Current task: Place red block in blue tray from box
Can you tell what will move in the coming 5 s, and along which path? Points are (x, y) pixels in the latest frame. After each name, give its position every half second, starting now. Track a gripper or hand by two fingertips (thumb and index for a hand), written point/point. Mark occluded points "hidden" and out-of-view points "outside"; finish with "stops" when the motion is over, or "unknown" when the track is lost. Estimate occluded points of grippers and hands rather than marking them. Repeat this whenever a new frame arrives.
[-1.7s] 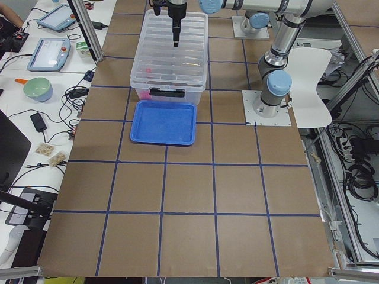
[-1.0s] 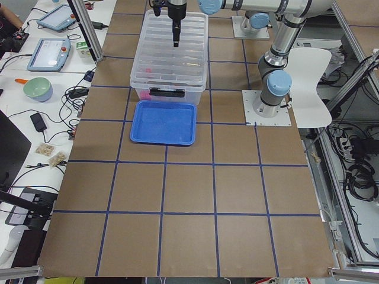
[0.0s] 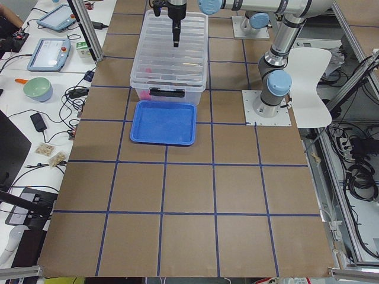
clear plastic box lid: (171, 50) (171, 50) (171, 50) (171, 48) (172, 46) (172, 41) (173, 35) (173, 30) (174, 27) stops
robot's right gripper: (178, 5)/outside (174, 11)/(176, 4) (174, 14)/(175, 6) (174, 15)/(175, 7) (174, 14)/(174, 6) (173, 9)/(174, 2) (173, 5)/outside (174, 2)/outside outside outside outside

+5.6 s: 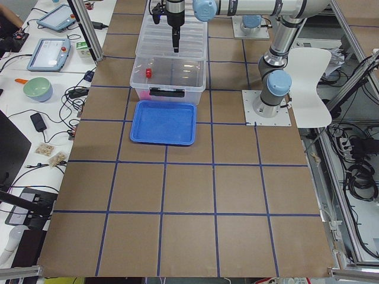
robot's left gripper: (177, 53)/(178, 41) (176, 70)/(178, 59) (174, 80)/(176, 69) (174, 84)/(177, 73) (176, 88)/(179, 76) (177, 89)/(180, 78) (178, 92)/(180, 80) (178, 94)/(180, 83) (178, 94)/(179, 85) (176, 90)/(176, 85) (171, 75)/(172, 71)

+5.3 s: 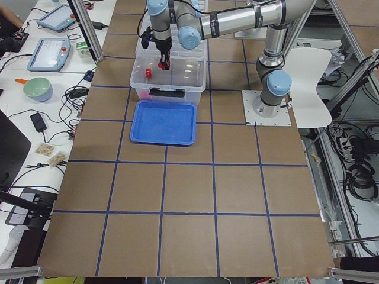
red block: (163, 66) (161, 87) (161, 113) (163, 121) stops
human hand: outside outside (363, 222)/(368, 227) (357, 219)/(363, 225) (352, 219)/(359, 226) (351, 226)/(358, 232) (351, 233)/(358, 239) (357, 240)/(363, 246) (361, 235)/(366, 240) (363, 227)/(368, 232) (364, 225)/(370, 231)
robot's left gripper: (168, 69)/(169, 65) (165, 92)/(166, 86) (163, 120)/(164, 114) (167, 125)/(168, 120) (165, 128)/(167, 117) (162, 116)/(166, 101) (165, 69)/(168, 56) (174, 47)/(177, 35) stops

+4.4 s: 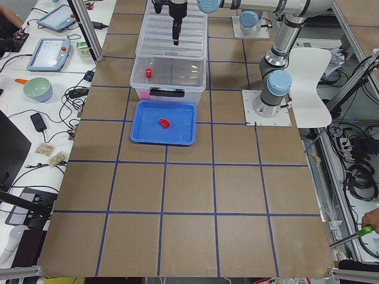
clear plastic box lid: (174, 26) (174, 26) (173, 28) (173, 32) (173, 36) (172, 42) (172, 47) stops
human hand: (362, 227)/(368, 233) (364, 226)/(370, 231) (363, 227)/(369, 233) (362, 231)/(367, 237) (360, 235)/(365, 240) (359, 237)/(365, 243) (360, 242)/(366, 248) (362, 248)/(367, 253) (363, 250)/(368, 255) (362, 238)/(368, 243) (372, 236)/(376, 241)
robot's right gripper: outside outside outside outside (179, 4)/outside (178, 9)/(180, 1) (178, 13)/(180, 5) (177, 13)/(179, 5) outside outside outside

